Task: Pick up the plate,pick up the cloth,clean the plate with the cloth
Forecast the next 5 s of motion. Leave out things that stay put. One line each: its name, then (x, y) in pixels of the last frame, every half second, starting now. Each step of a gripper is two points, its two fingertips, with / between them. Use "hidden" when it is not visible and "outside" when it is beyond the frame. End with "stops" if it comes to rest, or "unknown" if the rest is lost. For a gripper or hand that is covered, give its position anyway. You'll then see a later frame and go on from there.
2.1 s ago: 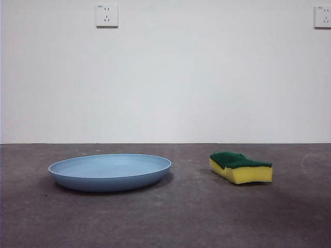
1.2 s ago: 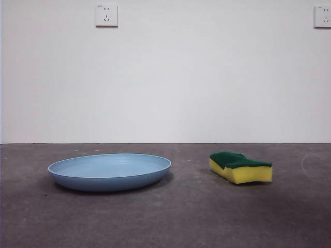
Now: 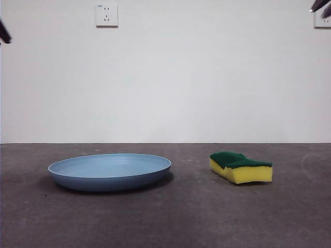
blue plate: (110, 172) (110, 172) (110, 172) (111, 171) (115, 166) (111, 113) (106, 105) (105, 107) (119, 107) (148, 105) (154, 105)
yellow and green sponge: (241, 168) (241, 168) (241, 168) (241, 168) (241, 168) (241, 168) (239, 169) (236, 161) (209, 111) (156, 74) (154, 102)
left gripper: (0, 44)/(9, 42) (18, 86)/(58, 67) (45, 142)/(82, 135) (54, 170)/(83, 166) (72, 154)/(76, 156) (68, 99)/(71, 100) (64, 92)/(67, 93) (62, 93)/(66, 94) (76, 91)/(79, 93) (100, 87)/(104, 89) (104, 85)/(108, 86)
right gripper: (311, 11)/(322, 17) (289, 10)/(316, 0) (289, 10)/(318, 0) (284, 16)/(314, 11) (260, 40)/(295, 61) (222, 103)/(255, 107) (227, 153)/(246, 153) (232, 155)/(238, 156) (208, 102)/(213, 103) (156, 65)/(161, 66) (152, 95)/(157, 95)

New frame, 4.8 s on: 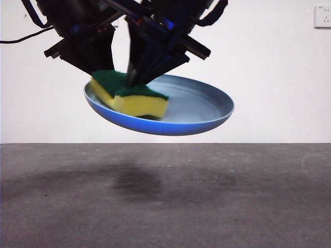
blue plate: (159, 104) (146, 106) (151, 98) (157, 105) (152, 107) (128, 124) (111, 150) (108, 168) (108, 171) stops
yellow and green sponge: (129, 96) (195, 112) (158, 88) (150, 113) (189, 106) (167, 84) (192, 43) (221, 17) (234, 55) (230, 135) (230, 167)
left gripper: (108, 84)/(111, 85) (98, 86)/(102, 88) (102, 86)/(106, 87) (109, 85)/(113, 86) (103, 87)/(107, 89) (86, 102)/(90, 103) (72, 133)/(76, 134) (62, 159)/(78, 160) (61, 125)/(91, 118) (20, 60)/(53, 48) (2, 24)/(21, 16)
right gripper: (128, 87)/(133, 88) (192, 107)/(197, 107) (157, 81)/(162, 82) (148, 111)/(154, 112) (189, 102)/(194, 102) (167, 78)/(172, 78) (191, 35)/(197, 36) (218, 7)/(224, 8) (232, 44)/(238, 45) (227, 127)/(233, 128) (222, 161)/(244, 161)

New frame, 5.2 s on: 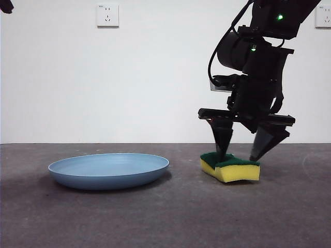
left gripper: (0, 18)/(10, 12) (0, 18)/(12, 12) (0, 23)/(6, 20) outside outside outside outside outside outside outside outside
right gripper: (219, 162)/(252, 161) (208, 128)/(255, 133) (222, 50)/(224, 52) (266, 63)/(269, 67) (283, 68)/(287, 72) (283, 68)/(287, 72) (284, 68)/(287, 73) (287, 66)/(290, 70) (295, 57)/(298, 62) outside outside

